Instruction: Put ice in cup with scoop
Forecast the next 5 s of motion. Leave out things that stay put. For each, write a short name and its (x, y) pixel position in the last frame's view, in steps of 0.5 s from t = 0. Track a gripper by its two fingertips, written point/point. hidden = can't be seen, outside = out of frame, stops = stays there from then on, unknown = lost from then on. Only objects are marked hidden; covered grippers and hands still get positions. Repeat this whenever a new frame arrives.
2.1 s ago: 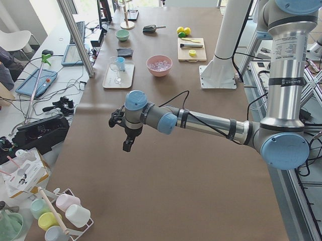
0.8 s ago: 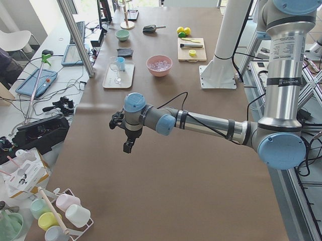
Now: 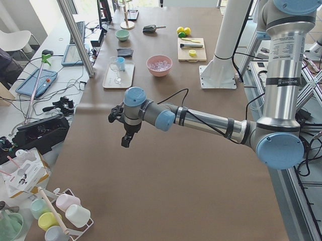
metal scoop: (151, 29) (151, 29) (151, 29) (151, 29) (151, 29) (151, 28) (150, 27) (150, 25) (149, 22) (149, 27) (151, 34)
robot's left gripper: (127, 146)/(135, 133) (131, 115)/(142, 105) (137, 93)/(149, 87) (146, 86)/(159, 83) (150, 84)/(163, 83) (155, 83)/(167, 83) (155, 82)/(166, 81) (153, 80)/(164, 80) stops
robot's right gripper: (162, 8)/(162, 4) (160, 19)/(162, 15) (160, 26)/(161, 22) (160, 29)/(161, 25) (160, 31)/(161, 29) (162, 30)/(163, 29) (164, 28)/(164, 27) (162, 23)/(161, 22) (160, 18)/(159, 17) (159, 20)/(157, 19) (160, 23)/(158, 23)

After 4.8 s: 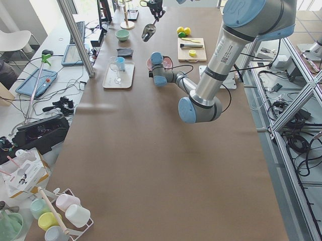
metal scoop: (149, 32) (155, 37) (160, 42) (160, 44) (160, 46) (160, 49) (160, 52) (160, 55) (159, 57) (159, 59) (159, 60)
robot's right gripper: (158, 22)/(156, 21) (162, 26)/(160, 25) (165, 27)/(163, 27) (166, 27)/(163, 27) (165, 31)/(163, 30) (164, 35)/(162, 34) (164, 40)/(161, 39) (164, 43)/(161, 42) (164, 45)/(162, 44) (165, 48)/(163, 47) (165, 50)/(163, 49)

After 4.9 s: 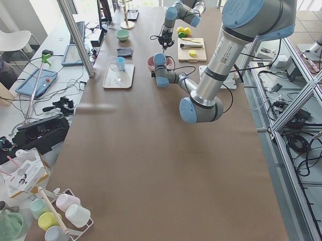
metal scoop: (159, 60) (157, 62) (156, 61) (155, 61) (155, 57) (149, 53) (144, 49) (136, 48) (128, 49) (125, 49) (125, 49)
robot's left gripper: (156, 78)/(167, 77) (155, 78)/(166, 77) (155, 78)/(166, 77) (155, 78)/(166, 77) (155, 78)/(166, 77) (155, 77)/(166, 76) (155, 77)/(166, 76) (154, 82)/(166, 79) (153, 84)/(164, 80) (138, 94)/(149, 86) (124, 126)/(131, 112)
robot's right gripper: (165, 50)/(163, 49) (164, 51)/(162, 51) (163, 51)/(161, 50) (163, 53)/(161, 52) (163, 51)/(161, 51) (163, 50)/(161, 49) (159, 47)/(157, 46) (146, 42)/(145, 40) (139, 42)/(137, 41) (138, 40)/(136, 39) (137, 39)/(135, 37)

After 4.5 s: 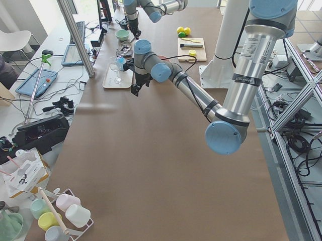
metal scoop: (125, 49) (125, 48) (125, 48) (128, 44) (135, 35) (142, 26) (146, 26) (149, 26) (151, 26) stops
robot's left gripper: (137, 96)/(147, 87) (124, 129)/(130, 115) (126, 165)/(132, 148) (131, 170)/(138, 152) (134, 164)/(140, 146) (133, 163)/(139, 145) (134, 167)/(139, 148) (138, 171)/(143, 153) (139, 176)/(144, 157) (138, 179)/(143, 160) (137, 179)/(143, 160)
robot's right gripper: (138, 40)/(136, 39) (137, 38)/(135, 37) (137, 37)/(136, 35) (138, 35)/(136, 34) (144, 27)/(142, 26) (155, 24)/(154, 23) (161, 24)/(161, 23) (162, 26)/(163, 25) (163, 27)/(163, 26) (163, 28)/(163, 25) (164, 24)/(164, 20)

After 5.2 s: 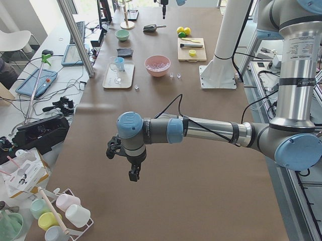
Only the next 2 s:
robot's right gripper: (164, 20)/(164, 16) (165, 9)/(165, 6) (167, 6)/(167, 3) (167, 5)/(167, 1) (167, 3)/outside

